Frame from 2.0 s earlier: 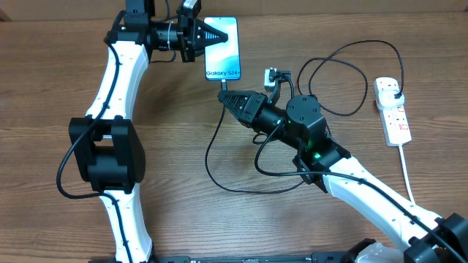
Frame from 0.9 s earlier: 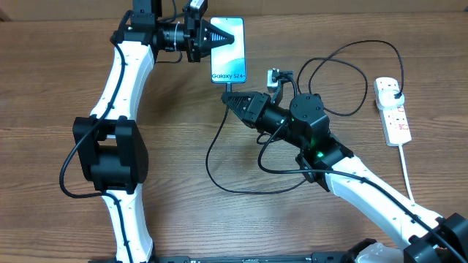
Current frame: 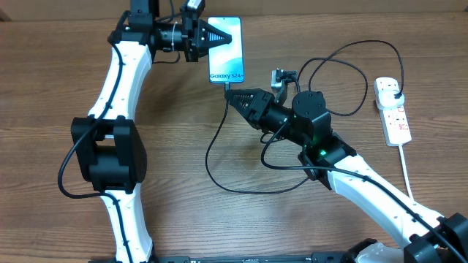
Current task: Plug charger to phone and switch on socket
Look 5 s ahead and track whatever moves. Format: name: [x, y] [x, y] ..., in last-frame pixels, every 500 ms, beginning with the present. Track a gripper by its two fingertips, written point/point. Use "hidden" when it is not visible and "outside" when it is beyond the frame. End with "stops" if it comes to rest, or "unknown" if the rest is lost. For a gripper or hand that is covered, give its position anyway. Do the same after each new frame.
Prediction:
blue-screen Galaxy smartphone: [226, 50] [214, 64] [204, 86] [200, 108] [201, 120] [201, 125] stops
black charger cable: [308, 113] [307, 117] [306, 122] [307, 126] [307, 128] stops
robot's left gripper: [228, 38]/[228, 38] [221, 44]/[221, 44] [208, 81]/[208, 81] [203, 101]/[203, 101] [204, 116]/[205, 116] [203, 118]/[205, 117] [198, 121]/[204, 118] [195, 123]/[204, 119] [185, 123]/[197, 119] [175, 114]/[187, 109] [165, 57]/[181, 51]
robot's right gripper: [229, 93]/[233, 98] [227, 91]/[239, 102] [238, 109]/[258, 125] [243, 128]/[267, 143] [244, 132]/[269, 145] [244, 133]/[269, 146] [245, 134]/[269, 146] [244, 135]/[270, 146] [245, 138]/[271, 148] [257, 154]/[272, 158] [298, 123]/[298, 123]

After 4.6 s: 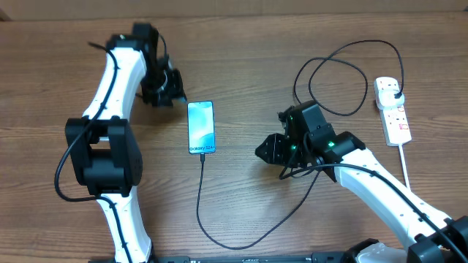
robot's left gripper: [173, 102]/[185, 98] [162, 52]/[179, 47] [152, 57]/[188, 45] stops
robot's right gripper: [260, 152]/[269, 154] [319, 111]/[319, 111] [414, 100]/[414, 100] [420, 110]/[420, 110] [412, 110]/[412, 110] [404, 109]/[404, 109] [403, 106]/[403, 106] [402, 107]/[402, 107] [402, 108]/[402, 108] [399, 110]/[399, 110] [422, 123]/[422, 123]

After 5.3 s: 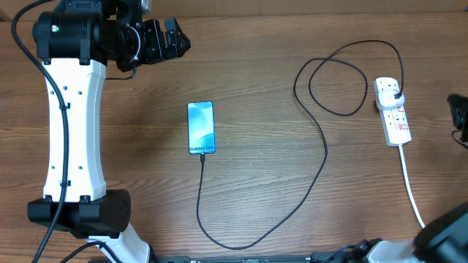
robot's left gripper: [153, 57]/[188, 45] [153, 57]/[188, 45] [153, 57]/[188, 45] [153, 57]/[188, 45] [153, 57]/[188, 45] [153, 57]/[188, 45] [153, 57]/[188, 45] [153, 57]/[188, 45] [153, 57]/[188, 45] [152, 58]/[188, 46] [143, 81]/[180, 73]
robot's right gripper: [452, 96]/[452, 96] [389, 60]/[389, 60] [315, 98]/[355, 99] [314, 99]/[354, 100] [317, 95]/[358, 91] [332, 137]/[372, 129] [323, 151]/[359, 142] stops

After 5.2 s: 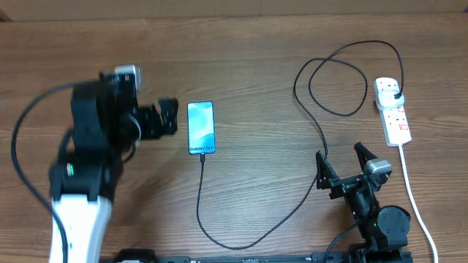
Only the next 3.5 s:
robot's left gripper: [137, 105]/[175, 100] [132, 123]/[174, 133] [135, 138]/[176, 150] [139, 147]/[178, 159] stops

